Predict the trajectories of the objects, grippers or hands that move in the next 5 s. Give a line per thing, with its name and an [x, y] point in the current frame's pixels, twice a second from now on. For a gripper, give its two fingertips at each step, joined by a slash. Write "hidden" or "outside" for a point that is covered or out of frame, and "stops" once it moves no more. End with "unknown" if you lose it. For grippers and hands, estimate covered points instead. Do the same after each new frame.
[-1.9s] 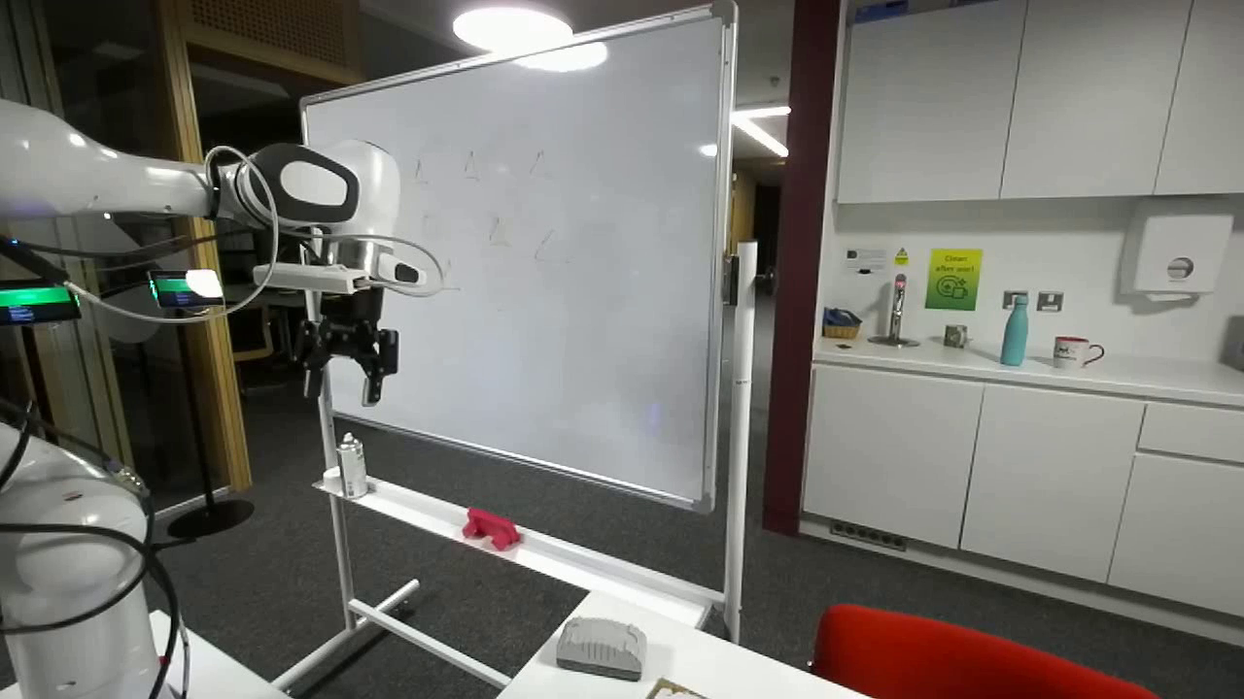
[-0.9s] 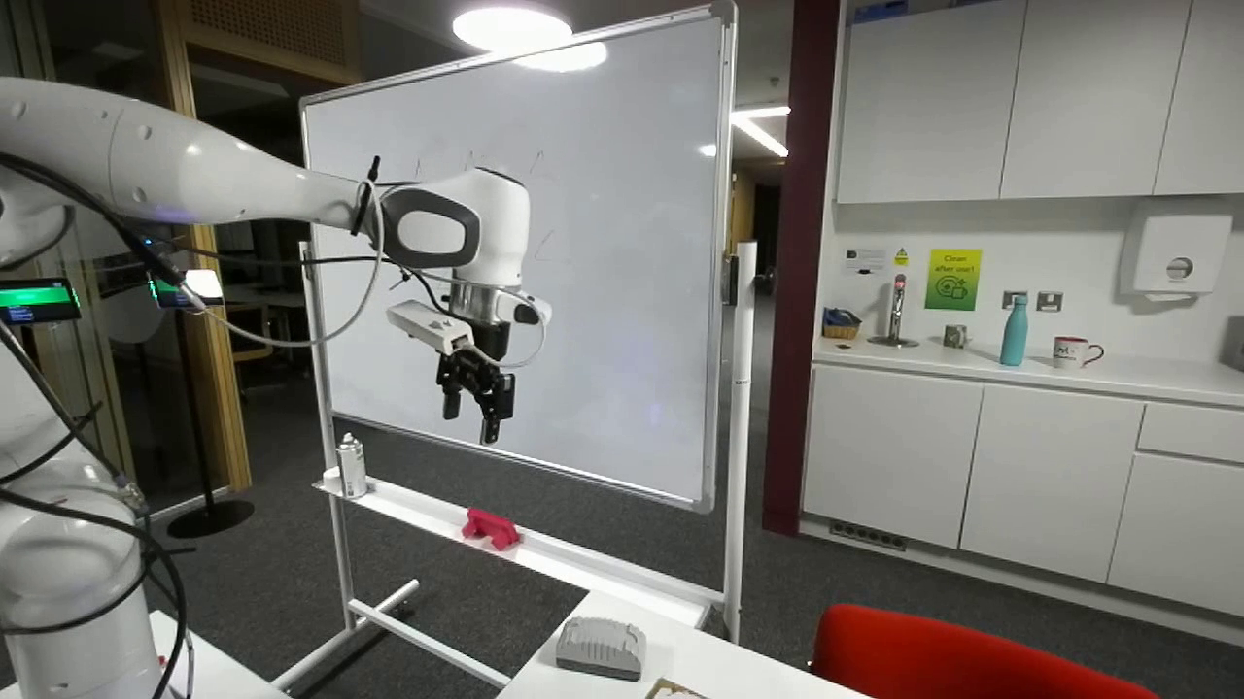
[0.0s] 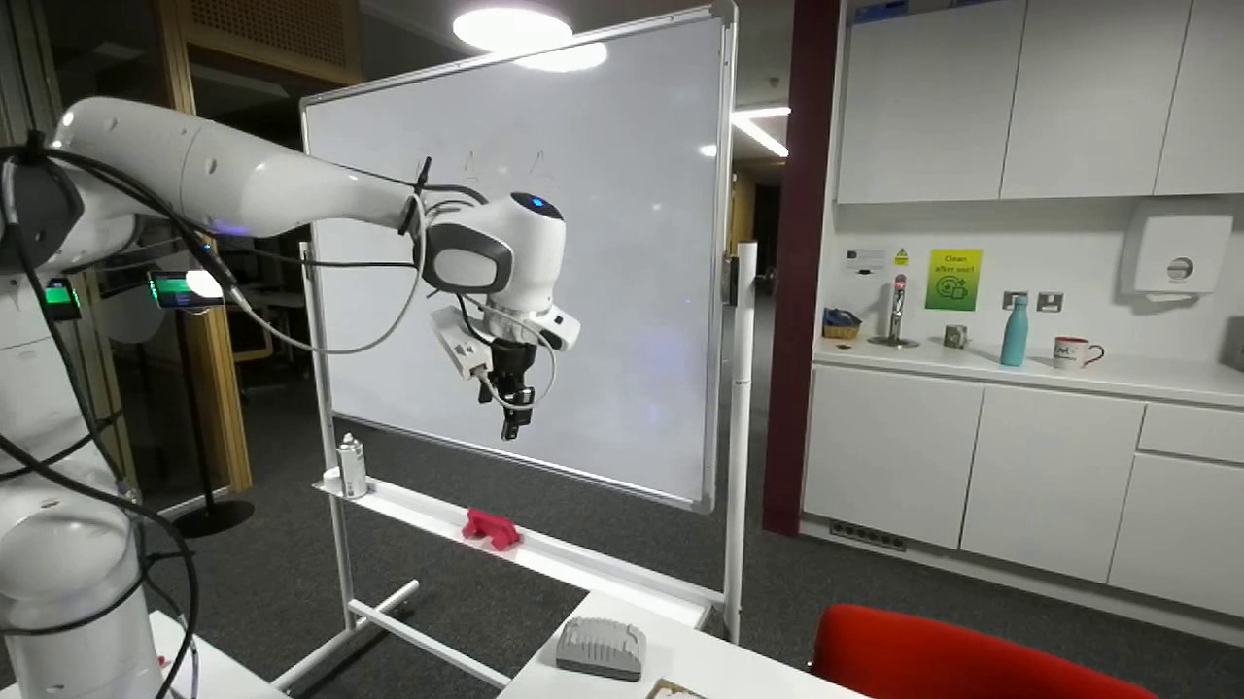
gripper: [507, 439]/[485, 405] [577, 493]/[566, 453] [584, 517]/[582, 478] [586, 525]/[586, 486] [603, 586]/[610, 548] [602, 624]/[611, 586] [601, 637]/[611, 598] [600, 647]/[610, 607] [602, 654]/[611, 614] [602, 667]/[608, 632] [611, 657]/[614, 630]

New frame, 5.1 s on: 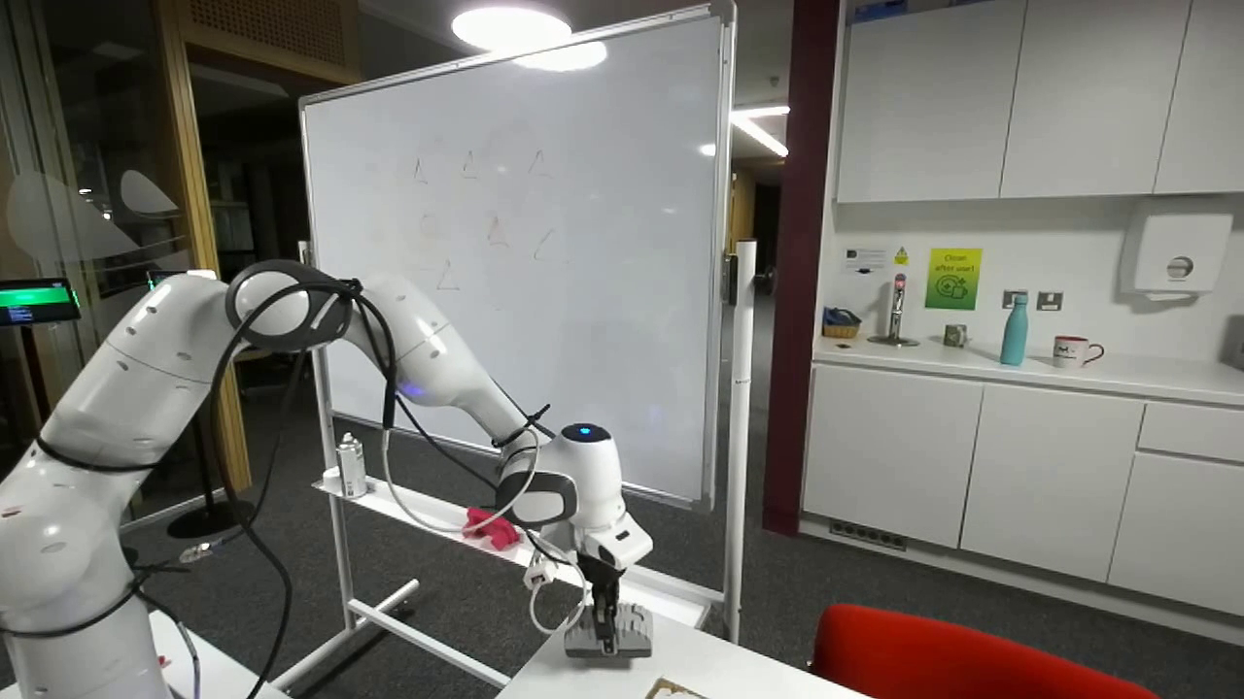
grey whiteboard eraser: [608, 631] [576, 586] [550, 571] [550, 575] [550, 575] [549, 573] [548, 571] [516, 523] [485, 475] [474, 450] [453, 404]
gripper: [612, 652]/[615, 625] [578, 604]/[579, 578] [555, 590]/[552, 568] [558, 591]/[553, 573] [558, 591]/[553, 573] [558, 591]/[553, 573] [558, 586]/[552, 569] [534, 529]/[524, 518] [492, 468]/[479, 462] [487, 466]/[475, 459] [465, 404]/[455, 399]

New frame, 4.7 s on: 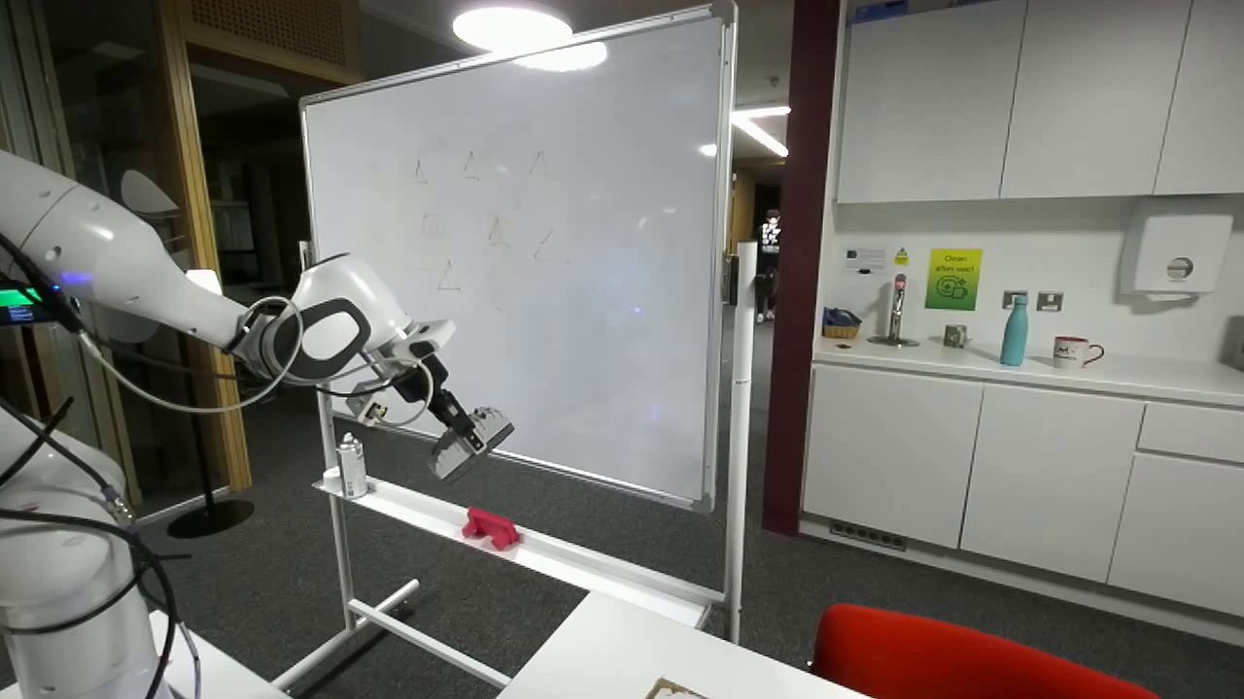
grey whiteboard eraser: [472, 443] [440, 373] [449, 353] [463, 351] [469, 323] [476, 275] [482, 254] [488, 232] [494, 222] [496, 204] [498, 183]
gripper: [482, 447]/[471, 439] [449, 372]/[441, 372] [461, 352]/[452, 358] [474, 352]/[462, 357] [487, 326]/[474, 330] [487, 267]/[473, 272] [489, 265]/[475, 270] [501, 228]/[485, 234] [510, 213]/[493, 218] [506, 203]/[489, 208] [511, 174]/[493, 178]

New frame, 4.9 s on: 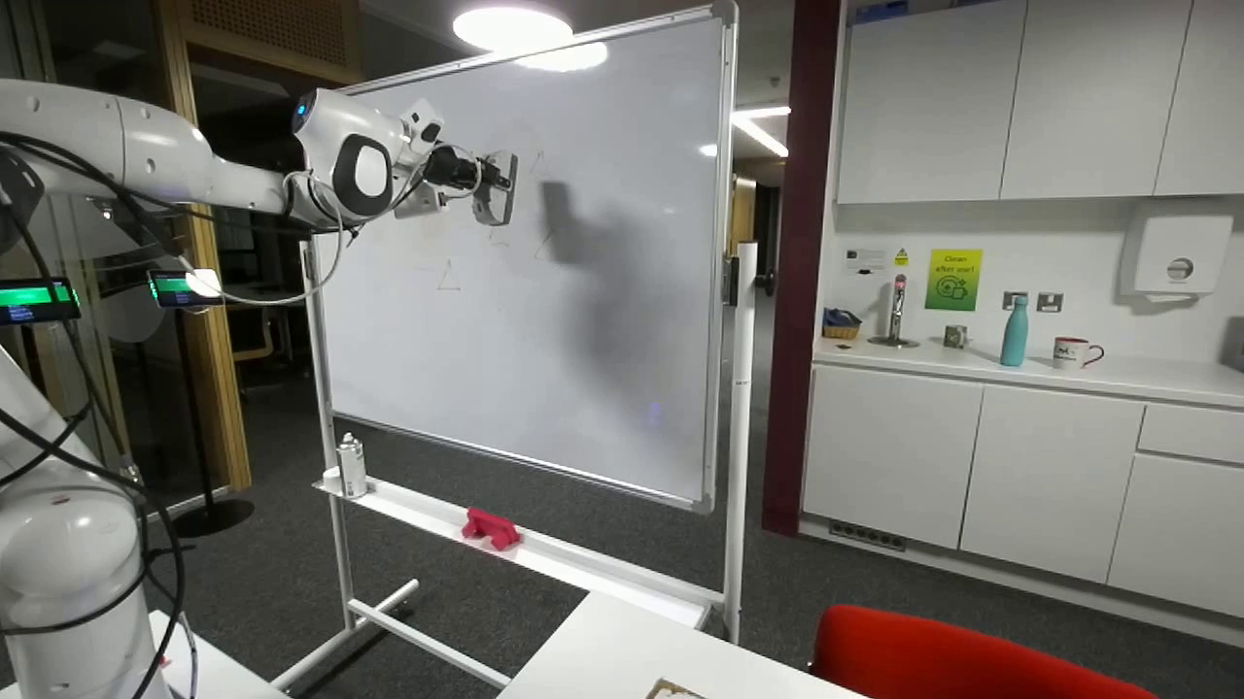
grey whiteboard eraser: [496, 188] [503, 169] [503, 169] [510, 160] [516, 151] [522, 145] [527, 142] [532, 138] [534, 147] [536, 167] [536, 183]
gripper: [509, 184]/[491, 188] [516, 164]/[498, 168] [517, 163]/[499, 168] [517, 165]/[498, 171] [528, 149]/[508, 155] [531, 143]/[512, 148] [540, 140]/[520, 146] [546, 133]/[527, 137] [546, 136]/[528, 141] [548, 162]/[529, 166] [545, 178]/[527, 184]

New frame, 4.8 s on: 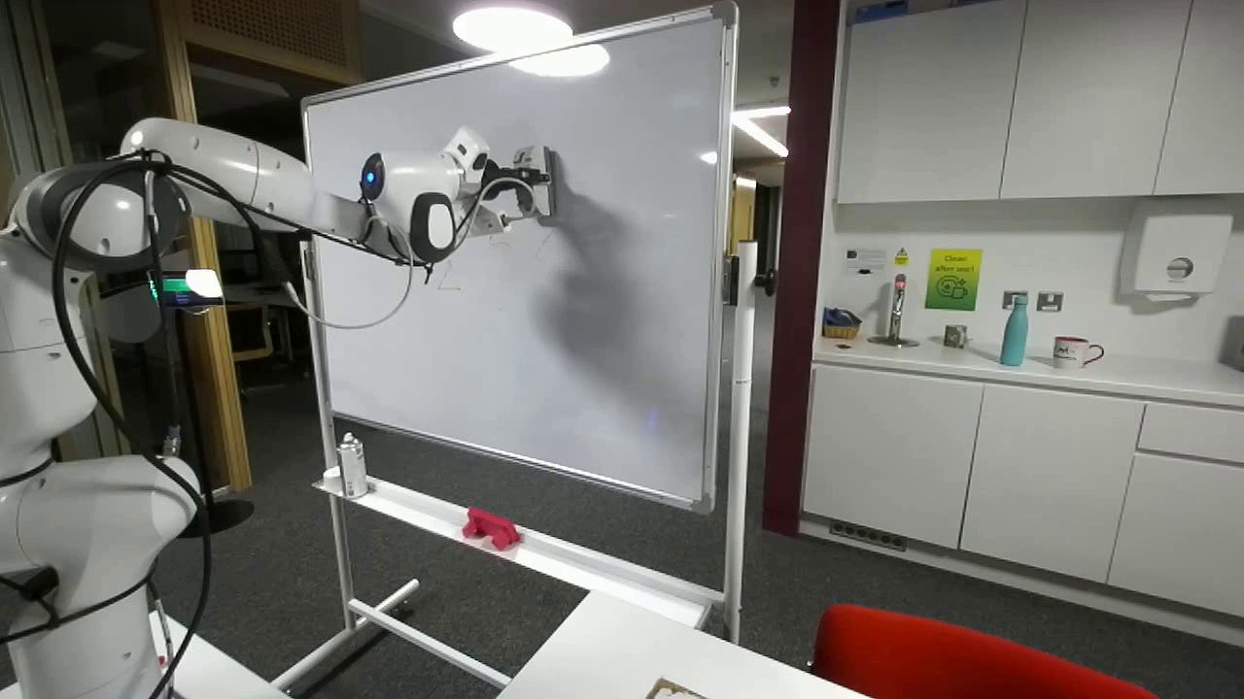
grey whiteboard eraser: [537, 183] [535, 183] [534, 184] [533, 183] [535, 177] [536, 171] [537, 176] [533, 177] [541, 174] [564, 168] [569, 169]
gripper: [547, 177]/[529, 182] [539, 184]/[521, 192] [535, 188]/[517, 197] [558, 175]/[539, 183] [566, 173]/[546, 180] [549, 166]/[529, 173] [549, 169]/[529, 176] [543, 170]/[523, 177] [550, 170]/[530, 176] [584, 163]/[564, 168] [591, 161]/[570, 166]

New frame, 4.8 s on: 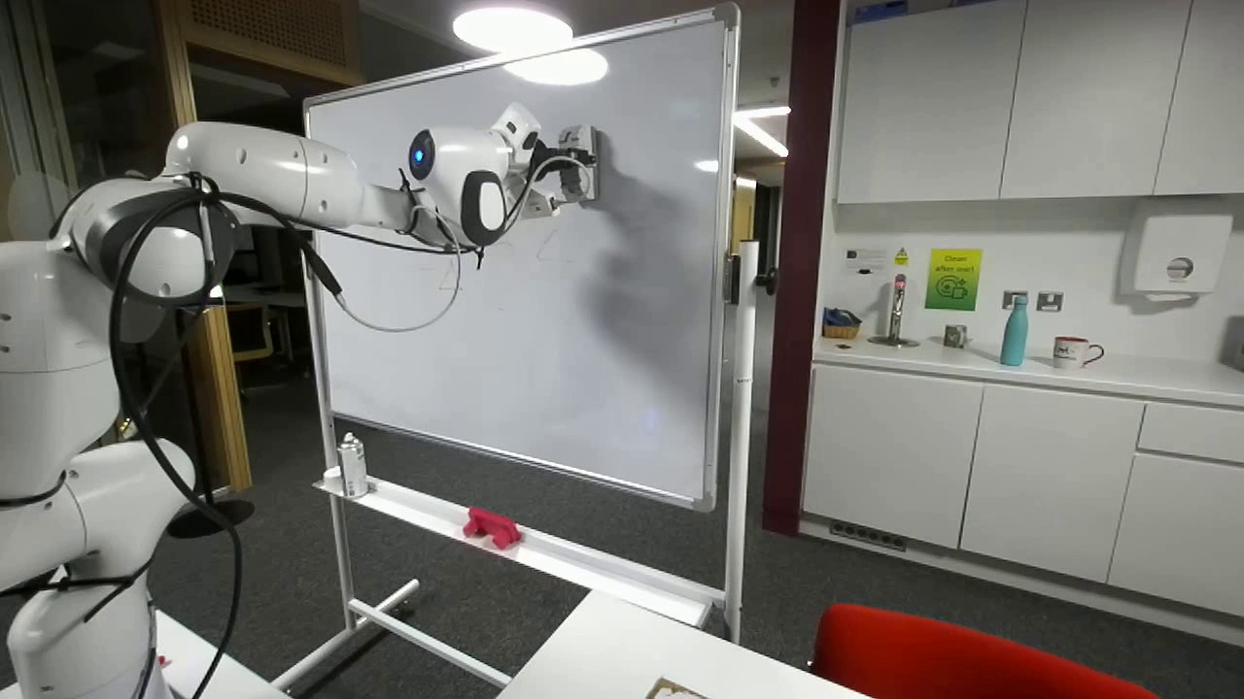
grey whiteboard eraser: [577, 165] [557, 174] [536, 182] [511, 190] [480, 193] [467, 187] [478, 165] [502, 146] [493, 155] [468, 177] [468, 181]
gripper: [594, 160]/[573, 165] [578, 163]/[559, 170] [546, 177]/[527, 186] [524, 184]/[505, 195] [478, 186]/[459, 197] [469, 186]/[450, 196] [486, 157]/[467, 168] [517, 137]/[498, 147] [503, 147]/[485, 160] [475, 176]/[458, 190] [465, 207]/[449, 222]

